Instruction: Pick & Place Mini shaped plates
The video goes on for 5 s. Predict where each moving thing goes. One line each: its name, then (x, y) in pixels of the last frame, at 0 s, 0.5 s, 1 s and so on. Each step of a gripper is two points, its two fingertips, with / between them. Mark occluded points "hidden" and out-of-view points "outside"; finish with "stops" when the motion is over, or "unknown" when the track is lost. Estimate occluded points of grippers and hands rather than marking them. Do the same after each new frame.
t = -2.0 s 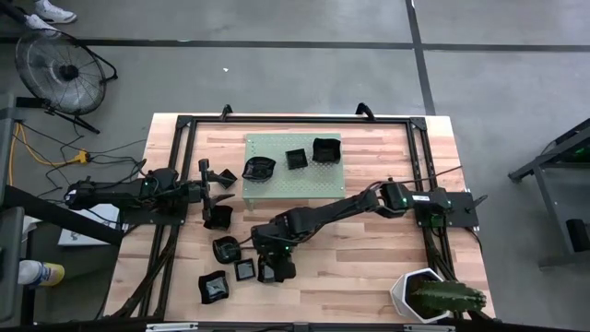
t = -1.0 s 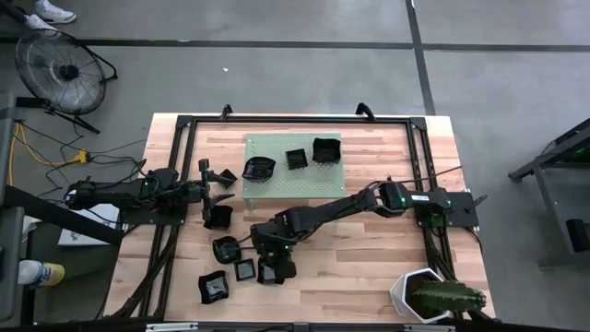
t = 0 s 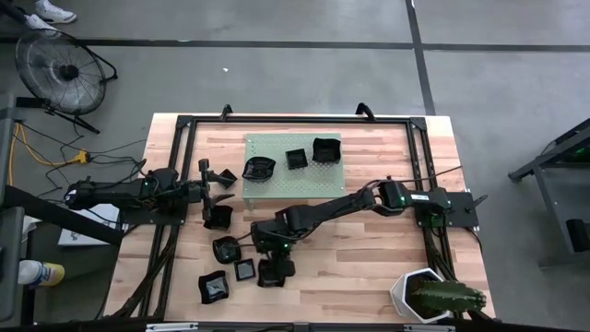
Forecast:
black wavy square plate: (271, 273) (273, 263) (282, 234) (304, 155) (321, 126) (324, 125) (324, 128) (324, 131) (326, 137) (327, 144) (326, 146)
robot's right gripper: (274, 260)/(274, 260) (274, 252)/(274, 252) (288, 226)/(288, 226) (317, 143)/(317, 143) (340, 120)/(340, 120) (338, 125)/(338, 125) (342, 126)/(342, 126) (342, 131)/(342, 131) (339, 142)/(339, 142) (341, 147)/(341, 147) (339, 148)/(339, 148)

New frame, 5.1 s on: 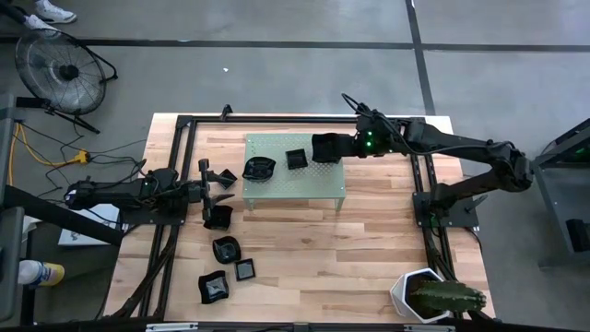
robot's left gripper: (234, 183)/(235, 195) (234, 183)/(235, 195) (234, 183)/(235, 195) (234, 182)/(235, 195) (234, 183)/(235, 195) (234, 183)/(235, 195) (234, 183)/(235, 195) (234, 184)/(235, 196) (234, 181)/(234, 194) (222, 169)/(224, 180) (210, 181)/(212, 191)
robot's right gripper: (339, 148)/(339, 148) (339, 148)/(339, 148) (336, 151)/(341, 150) (344, 174)/(348, 171) (346, 195)/(350, 190) (348, 203)/(351, 196) stops

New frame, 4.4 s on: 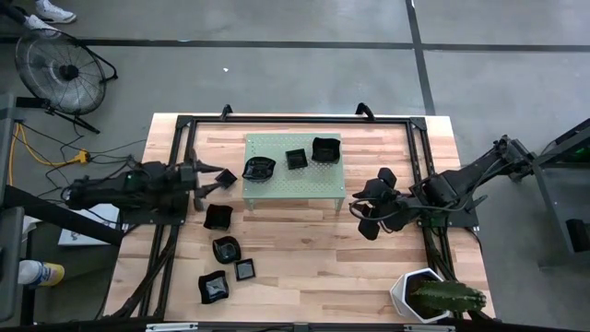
robot's left gripper: (224, 168)/(226, 181) (209, 179)/(212, 189) (212, 197)/(213, 207) (209, 210)/(206, 221) (214, 216)/(209, 227) (215, 218)/(210, 229) (218, 220)/(213, 231) (217, 219)/(213, 230) (219, 218)/(214, 229) (219, 220)/(215, 228) (218, 224)/(216, 229)
robot's right gripper: (349, 204)/(352, 196) (349, 203)/(352, 196) (348, 204)/(351, 197) (345, 214)/(348, 206) stops

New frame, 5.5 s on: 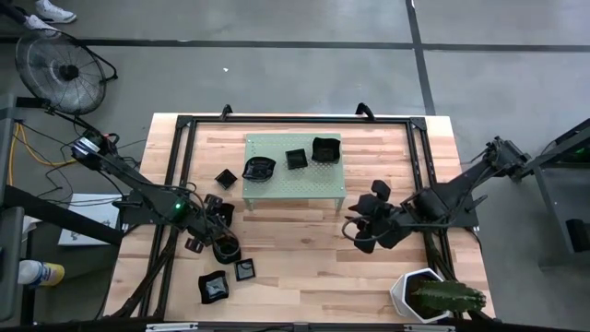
black wavy square plate: (220, 215) (222, 217) (218, 212) (221, 209) (235, 207) (248, 205) (259, 192) (266, 179) stops
robot's left gripper: (220, 223)/(217, 227) (217, 227)/(217, 227) (208, 219)/(208, 219) (211, 215)/(211, 215) (216, 210)/(216, 210) (238, 206)/(238, 206) (247, 187)/(247, 187) (255, 182)/(255, 182) stops
robot's right gripper: (346, 217)/(348, 209) (347, 219)/(349, 211) (347, 219)/(349, 211) (344, 216)/(347, 208) (334, 217)/(338, 210) (313, 209)/(318, 202) (298, 198)/(304, 191) (289, 191)/(295, 184) (286, 188)/(291, 181) (283, 182)/(288, 175) (281, 181)/(285, 176)

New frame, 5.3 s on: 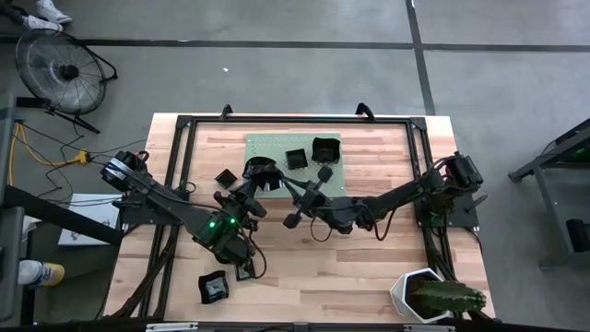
black wavy square plate: (267, 179) (268, 179) (268, 181) (271, 181) (284, 168) (307, 146) (317, 143) (333, 142) (328, 145) stops
robot's left gripper: (258, 179)/(258, 179) (258, 180)/(258, 180) (258, 180)/(258, 180) (260, 181)/(255, 180) (254, 181)/(247, 178) (224, 157)/(223, 163) (212, 155)/(213, 163) (215, 159)/(216, 166) (217, 161)/(218, 169) stops
robot's right gripper: (282, 179)/(284, 178) (282, 180)/(282, 180) (283, 179)/(283, 179) (284, 178)/(284, 178) (297, 164)/(297, 164) (322, 141)/(322, 141) (323, 145)/(323, 145) (337, 132)/(337, 132) (333, 134)/(333, 134) stops

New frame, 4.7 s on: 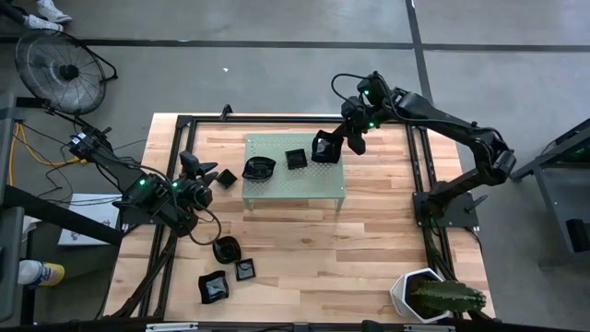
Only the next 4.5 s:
robot's left gripper: (217, 162)/(218, 170) (217, 163)/(218, 171) (218, 166)/(218, 174) (216, 190)/(215, 200) (216, 235)/(214, 245) (213, 265)/(212, 275) (208, 269)/(209, 278) (207, 268)/(209, 278) (211, 267)/(213, 276) (211, 269)/(213, 279)
robot's right gripper: (332, 134)/(332, 134) (331, 135)/(331, 133) (333, 134)/(333, 130) (336, 143)/(337, 137) (333, 162)/(334, 155) (337, 190)/(337, 184) (340, 212)/(340, 206) (344, 228)/(344, 221) stops

